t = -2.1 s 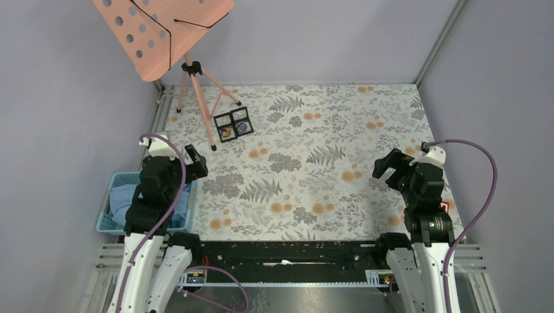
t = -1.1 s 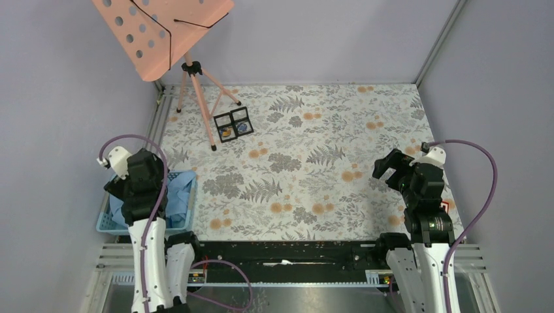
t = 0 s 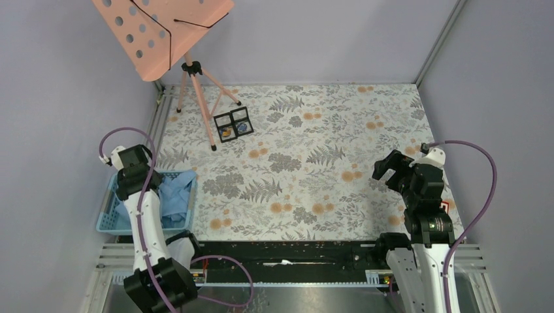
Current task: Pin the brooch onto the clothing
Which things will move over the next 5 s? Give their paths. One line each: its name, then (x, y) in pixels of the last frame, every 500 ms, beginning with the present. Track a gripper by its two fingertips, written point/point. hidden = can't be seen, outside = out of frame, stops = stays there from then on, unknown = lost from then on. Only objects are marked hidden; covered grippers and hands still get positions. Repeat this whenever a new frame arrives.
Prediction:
light blue shirt: (156, 199) (170, 188) (239, 158) (304, 167) (298, 189) (296, 195) (296, 195) (296, 195) (292, 195) (286, 193) (284, 189)
robot's left gripper: (152, 183)/(153, 182) (156, 134)/(157, 133) (251, 110)/(253, 110) (293, 115)/(294, 116) (243, 178)/(267, 187) (231, 187)/(255, 184) (240, 208)/(255, 196) (239, 204)/(248, 192) (233, 175)/(234, 174) (227, 173)/(228, 172) (229, 158)/(230, 158)
robot's right gripper: (377, 162)/(401, 172) (365, 162)/(387, 168) (358, 165)/(380, 170) (366, 163)/(389, 169) (362, 165)/(384, 171) (357, 169)/(380, 174) (354, 173)/(375, 177) (352, 174)/(372, 178) (334, 184)/(353, 182) (325, 196)/(342, 194) (339, 169)/(339, 169)

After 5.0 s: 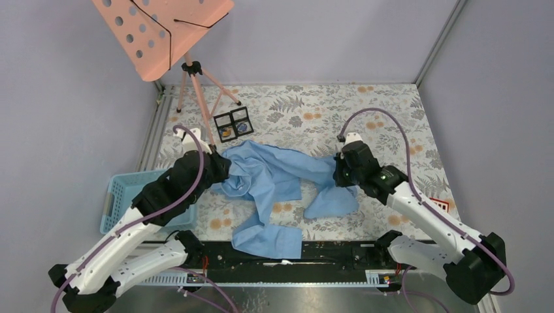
light blue shirt: (282, 190) (297, 182) (312, 183) (322, 181) (329, 180) (329, 182) (329, 183) (329, 184) (329, 185) (328, 186) (316, 169)
robot's left gripper: (228, 161)/(229, 161) (221, 93)/(222, 93) (247, 147)/(265, 147) (241, 176)/(261, 173) (253, 202)/(268, 192) (270, 204)/(272, 202) (269, 212)/(269, 212) (266, 217)/(266, 217) (265, 217)/(266, 217) (264, 217)/(264, 217) (259, 171)/(259, 171)
robot's right gripper: (335, 176)/(335, 176) (424, 100)/(424, 100) (381, 161)/(411, 165) (346, 174)/(372, 172) (320, 179)/(343, 178) (309, 170)/(332, 167) (290, 138)/(311, 131) (298, 141)/(316, 132) (295, 146)/(310, 136) (300, 147)/(302, 146) (317, 119)/(317, 119)

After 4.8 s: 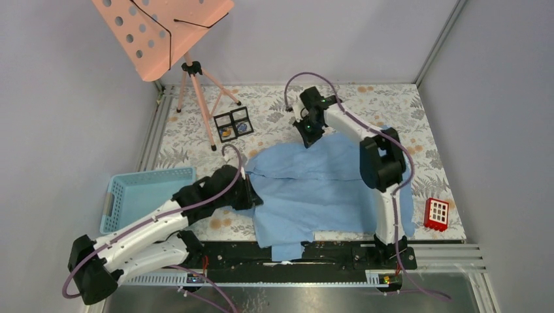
light blue shirt: (325, 188) (300, 135) (316, 123) (322, 150) (327, 173) (324, 173) (321, 173) (314, 176) stops
robot's left gripper: (262, 201)/(262, 201) (243, 125)/(243, 125) (224, 101)/(225, 102) (263, 106)/(269, 107) (251, 144)/(275, 143) (243, 176)/(265, 172) (234, 173)/(235, 173) (209, 187)/(216, 183) (214, 165)/(239, 155) (261, 160)/(283, 156) (264, 167)/(286, 166)
robot's right gripper: (307, 147)/(307, 147) (366, 76)/(366, 76) (425, 66)/(425, 66) (356, 95)/(360, 95) (328, 132)/(352, 131) (306, 180)/(328, 177) (311, 181)/(333, 179) (297, 204)/(319, 198) (309, 169)/(333, 167) (336, 128)/(358, 132) (351, 127)/(371, 133)

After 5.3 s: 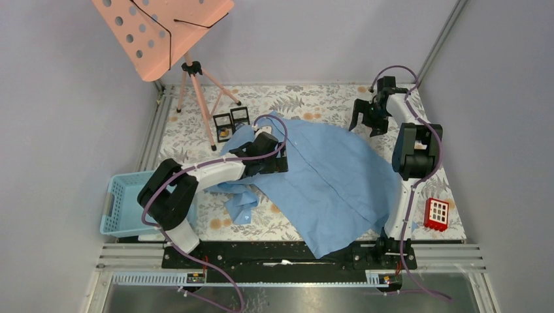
light blue shirt: (312, 178) (312, 178) (312, 179) (308, 185) (305, 194) (305, 194) (305, 194) (305, 194) (305, 194) (309, 187) (312, 181)
robot's left gripper: (264, 168)/(286, 167) (262, 165)/(285, 163) (260, 167)/(283, 166) (252, 169)/(275, 165) (240, 171)/(262, 163) (251, 150)/(274, 142) (273, 153)/(294, 146) (290, 160)/(306, 154) (301, 157)/(301, 156) (286, 159)/(303, 154) (254, 170)/(274, 163)
robot's right gripper: (350, 130)/(370, 135) (345, 138)/(363, 143) (352, 151)/(352, 151) (319, 177)/(319, 177) (288, 203)/(303, 198) (309, 180)/(335, 175) (327, 162)/(350, 170) (336, 166)/(352, 183) (336, 163)/(348, 178) (347, 152)/(347, 152) (364, 96)/(367, 97)

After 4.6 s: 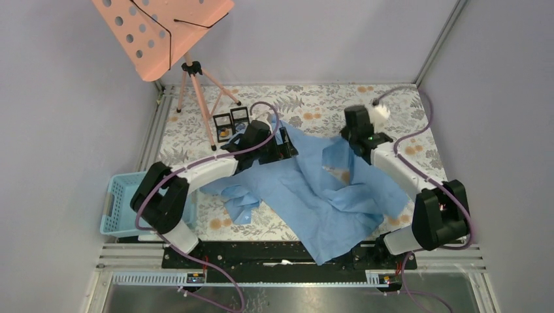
robot's left gripper: (277, 157)/(297, 152) (254, 169)/(274, 162) (247, 174)/(268, 167) (244, 156)/(267, 152) (250, 147)/(272, 143) (245, 154)/(267, 149) (243, 157)/(265, 152) (240, 164)/(263, 159) (238, 168)/(260, 163) (235, 171)/(257, 166) (230, 171)/(253, 165)
robot's right gripper: (349, 130)/(349, 130) (360, 106)/(371, 110) (371, 120)/(395, 127) (366, 107)/(387, 115) (358, 110)/(374, 118) (355, 137)/(355, 137) (350, 165)/(376, 171) (363, 129)/(385, 135) (365, 137)/(382, 143) (367, 137)/(368, 137) (404, 106)/(404, 106)

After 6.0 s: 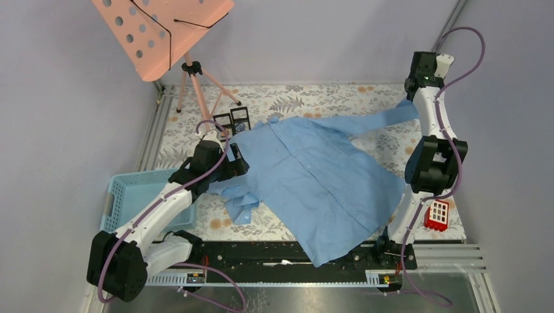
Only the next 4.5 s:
light blue shirt: (313, 177) (314, 178) (315, 178) (315, 178) (315, 178) (315, 178) (315, 183) (314, 188) (313, 195) (312, 199)
robot's left gripper: (225, 172)/(248, 166) (223, 172)/(246, 166) (227, 172)/(249, 166) (231, 168)/(252, 161) (232, 168)/(253, 161) (232, 168)/(253, 161) (231, 169)/(252, 162) (232, 170)/(253, 162) (250, 147)/(271, 143) (277, 129)/(297, 128)
robot's right gripper: (427, 100)/(427, 100) (427, 94)/(429, 95) (403, 95)/(425, 103) (327, 113)/(348, 111) (316, 116)/(330, 111) (313, 127)/(321, 122) (321, 129)/(321, 129) (329, 153)/(329, 153) (325, 179)/(325, 179) (322, 184)/(322, 184)

